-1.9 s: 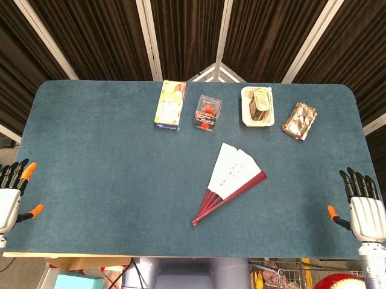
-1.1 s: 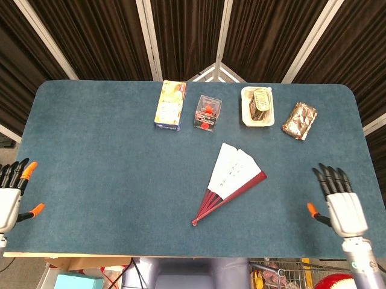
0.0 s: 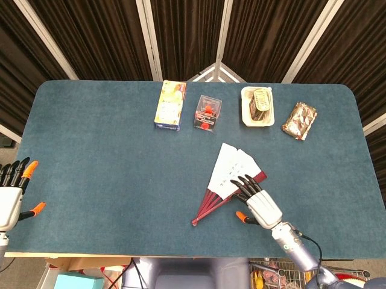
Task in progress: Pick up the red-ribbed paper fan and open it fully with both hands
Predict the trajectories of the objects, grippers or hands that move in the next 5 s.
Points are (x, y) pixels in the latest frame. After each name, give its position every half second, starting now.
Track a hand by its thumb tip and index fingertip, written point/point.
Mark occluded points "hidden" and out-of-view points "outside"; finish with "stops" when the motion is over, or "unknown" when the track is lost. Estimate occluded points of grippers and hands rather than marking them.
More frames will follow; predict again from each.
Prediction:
red-ribbed paper fan: (229, 178) (229, 178) (229, 178) (229, 178) (229, 181) (228, 177) (214, 166) (203, 162) (198, 158) (194, 157) (189, 157)
left robot hand: (45, 203)/(37, 161) (43, 202)/(35, 161) (44, 202)/(36, 160) (45, 202)/(36, 160) (45, 202)/(37, 161) (44, 202)/(36, 160) (46, 193)/(38, 151) (72, 170)/(68, 128) (110, 157)/(112, 122) (143, 158)/(148, 133) (163, 163)/(169, 143)
right robot hand: (236, 213)/(233, 195) (226, 213)/(222, 196) (220, 211)/(216, 197) (216, 211)/(214, 197) (216, 210)/(213, 199) (213, 195)/(211, 186) (208, 165)/(210, 155) (198, 153)/(201, 145) (190, 151)/(193, 146) (187, 149)/(190, 144) (183, 149)/(185, 144)

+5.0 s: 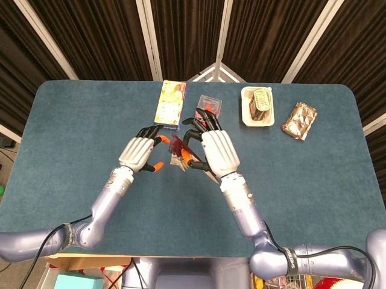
red-ribbed paper fan: (189, 157) (186, 160) (186, 160) (186, 156) (195, 150) (207, 149) (214, 150) (212, 154) (207, 160) (216, 173) (220, 181)
left robot hand: (163, 163)/(169, 143) (170, 167)/(168, 148) (165, 159)/(167, 151) (153, 152)/(155, 147) (133, 141)/(135, 135) (128, 137)/(129, 132) (132, 138)/(133, 133) (133, 143)/(134, 138) (130, 150)/(132, 145) (126, 159)/(130, 137) (120, 162)/(124, 132)
right robot hand: (183, 149)/(185, 144) (178, 152)/(180, 147) (182, 153)/(184, 147) (195, 154)/(196, 146) (213, 150)/(214, 144) (228, 151)/(229, 146) (235, 152)/(236, 147) (241, 158)/(242, 154) (242, 171)/(242, 165) (243, 188)/(232, 158) (252, 199)/(231, 166)

